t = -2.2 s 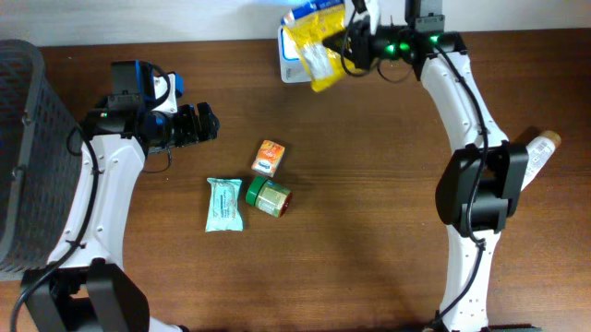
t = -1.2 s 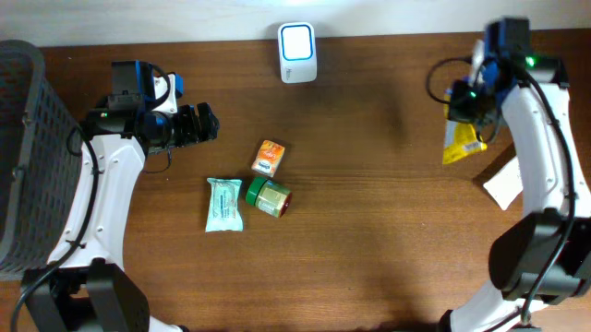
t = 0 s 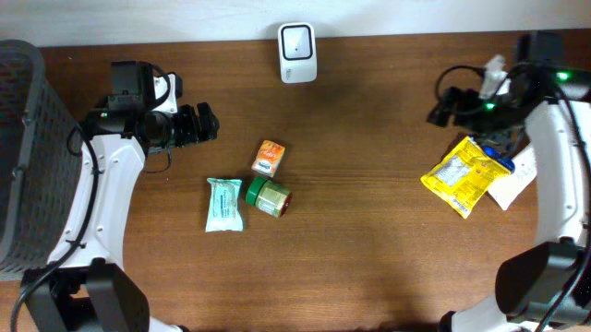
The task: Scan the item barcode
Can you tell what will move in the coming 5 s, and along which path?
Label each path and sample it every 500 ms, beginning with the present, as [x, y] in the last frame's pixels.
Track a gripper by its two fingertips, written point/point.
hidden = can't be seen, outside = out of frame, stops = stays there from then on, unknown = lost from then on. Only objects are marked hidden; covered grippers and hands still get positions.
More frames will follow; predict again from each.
jar with green lid: [269, 197] [269, 197] [269, 197] [269, 197] [269, 195] [283, 171] [318, 117] [321, 111] [319, 112] [317, 106] [316, 107]
robot's left gripper: [175, 134]/[217, 123] [209, 143]/[211, 143] [192, 151]/[211, 145] [151, 158]/[182, 143] [147, 160]/[186, 142] stops
robot's right gripper: [425, 121]/[466, 138] [336, 173]/[350, 173] [260, 187]/[280, 159] [256, 208]/[267, 176] [255, 196]/[261, 179] [249, 181]/[256, 163] [304, 111]/[314, 96] [308, 94]/[322, 84] [311, 110]/[323, 101] [308, 101]/[324, 88] [302, 122]/[328, 99]

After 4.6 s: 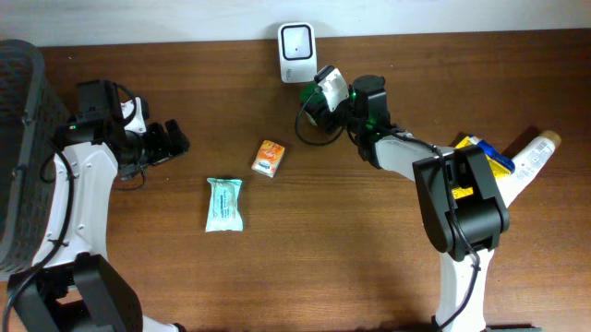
jar with green lid: [316, 105] [316, 108] [316, 110] [316, 110] [316, 110] [317, 117] [329, 132] [341, 148] [344, 162] stops
robot's right gripper: [307, 101]/[322, 89] [303, 127]/[329, 105] [312, 89]/[349, 69] [298, 103]/[329, 83] [301, 109]/[329, 91] [305, 110]/[324, 99] [321, 125]/[342, 121] [332, 139]/[353, 138] [330, 152]/[365, 148] [325, 152]/[365, 140] [328, 161]/[362, 149]

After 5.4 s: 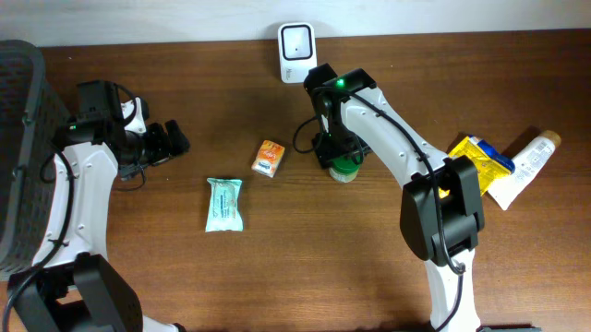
jar with green lid: [344, 162] [341, 165] [342, 166] [342, 165] [343, 164] [346, 163] [336, 151] [335, 149] [338, 150] [340, 151] [340, 145]
robot's right gripper: [329, 164]/[359, 154] [329, 158]/[352, 165] [329, 147]/[356, 175] [323, 155]/[363, 144] [331, 169]/[363, 147] [333, 171]/[355, 158] [323, 147]/[347, 153] [314, 148]/[353, 153] [320, 150]/[356, 141] [329, 157]/[357, 154] [332, 146]/[355, 147]

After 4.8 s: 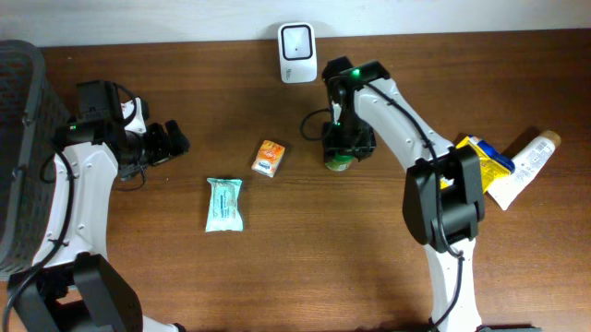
jar with green lid: [339, 151] [343, 136] [341, 136] [341, 136] [333, 138] [314, 144] [294, 150] [294, 120] [309, 52] [306, 13] hidden
robot's right gripper: [330, 159]/[351, 159] [327, 146]/[356, 144] [323, 137]/[360, 130] [327, 138]/[355, 133] [333, 146]/[355, 144] [292, 149]/[307, 164] [278, 142]/[290, 161] [287, 135]/[302, 147] [305, 62]/[324, 63] outside [281, 27]/[299, 19]

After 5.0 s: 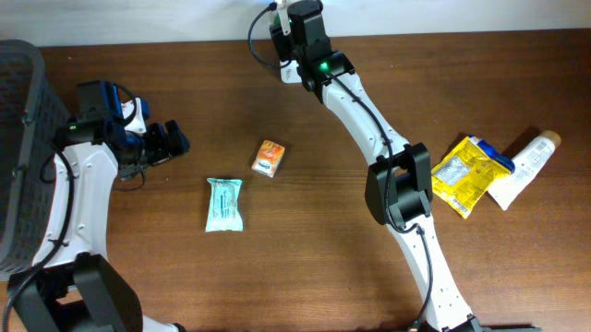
jar with green lid: hidden hidden hidden [335, 77] [424, 130] [443, 140] stops
robot's right gripper: [281, 27]/[299, 19] [285, 25]/[303, 18] [291, 37]/[308, 29] [332, 93]/[353, 85] [413, 144]/[433, 145] [437, 141]/[456, 145] [428, 146]/[464, 154] [392, 105]/[434, 115] [279, 137]/[295, 139] [275, 156]/[287, 160] [272, 160]/[273, 160]

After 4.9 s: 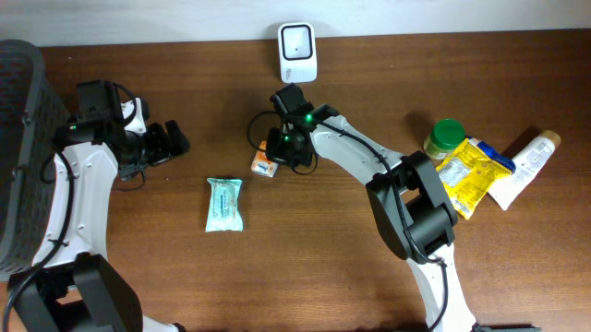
small orange packet: [267, 159] [285, 141] [308, 128] [338, 111] [347, 92] hidden hidden hidden hidden hidden [436, 126]
robot's right gripper: [273, 157]/[276, 158] [294, 137]/[294, 137] [305, 138]/[305, 138] [352, 105]/[352, 105] [362, 106]/[362, 106] [320, 51]/[320, 51] [318, 40]/[318, 40] [305, 42]/[305, 42] [302, 46]/[302, 46] [372, 98]/[372, 98] [457, 131]/[457, 132]

